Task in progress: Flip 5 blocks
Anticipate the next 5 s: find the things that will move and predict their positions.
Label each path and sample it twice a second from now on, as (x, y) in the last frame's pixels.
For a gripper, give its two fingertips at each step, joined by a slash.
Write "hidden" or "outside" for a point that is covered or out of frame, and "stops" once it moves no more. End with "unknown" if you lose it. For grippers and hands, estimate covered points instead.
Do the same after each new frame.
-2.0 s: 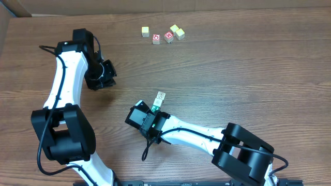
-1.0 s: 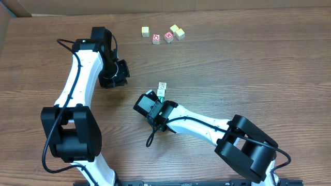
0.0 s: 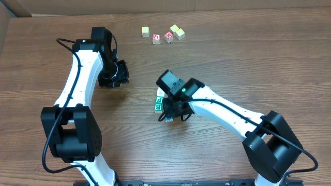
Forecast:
blue letter block: (169, 118) hidden hidden hidden (164, 116) (164, 116) (163, 116) (161, 116) (160, 116) stops
robot's right gripper: (168, 112)/(179, 110) (162, 126)/(171, 124) (161, 125)/(169, 123) (172, 127)/(173, 127) (179, 112)/(179, 112) (174, 116)/(174, 116) (171, 119)/(171, 119) (168, 119)/(168, 119) (166, 118)/(166, 118) (164, 116)/(164, 116) (163, 116)/(165, 116)

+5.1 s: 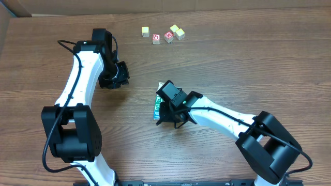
robot's left gripper: (121, 86)/(126, 84) (132, 81)/(134, 80) (138, 83)/(139, 82) (139, 85)/(140, 84) (139, 83)/(140, 83) (153, 70)/(153, 70) (165, 66)/(165, 66) (163, 77)/(163, 77) (162, 81)/(162, 81) (154, 60)/(154, 60) (97, 61)/(121, 50)
robot's right gripper: (165, 116)/(167, 116) (177, 87)/(178, 87) (174, 88)/(175, 88) (168, 90)/(168, 90) (169, 91)/(169, 92) (182, 87)/(182, 87) (190, 85)/(190, 85) (190, 85)/(190, 85) (190, 85)/(190, 85) (189, 85)/(192, 86) (197, 69)/(221, 67)

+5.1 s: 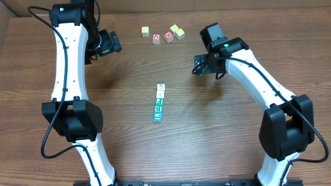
robot's right gripper: (201, 68)/(226, 65) (204, 67)/(229, 64) (204, 67)/(229, 64) (214, 47)/(244, 44) (247, 42)/(286, 41) (325, 87)/outside (294, 105)/outside (281, 108)/(319, 101) (257, 101)/(289, 95) (245, 105)/(272, 102) (244, 106)/(272, 102)

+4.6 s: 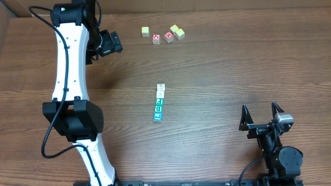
robot's left gripper: (94, 63)/(118, 52) (94, 63)/(118, 52) (94, 63)/(118, 52) (92, 61)/(117, 50) (74, 62)/(104, 48) (85, 101)/(112, 89) (83, 95)/(110, 88) (81, 100)/(110, 102) (98, 109)/(123, 107) stops

